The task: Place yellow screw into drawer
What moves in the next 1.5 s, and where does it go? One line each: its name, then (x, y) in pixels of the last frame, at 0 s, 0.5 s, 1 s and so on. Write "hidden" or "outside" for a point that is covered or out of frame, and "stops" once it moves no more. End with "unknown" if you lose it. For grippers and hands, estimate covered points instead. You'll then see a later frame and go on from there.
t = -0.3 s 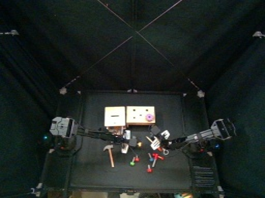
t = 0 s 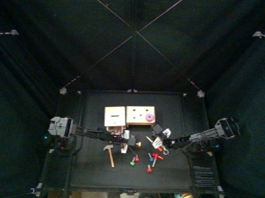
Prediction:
yellow screw: (138, 144) (132, 141) (119, 134) (118, 134)
robot's left gripper: (134, 145) (125, 141) (114, 134) (112, 133)
robot's right gripper: (154, 136) (153, 136) (151, 139) (150, 139)

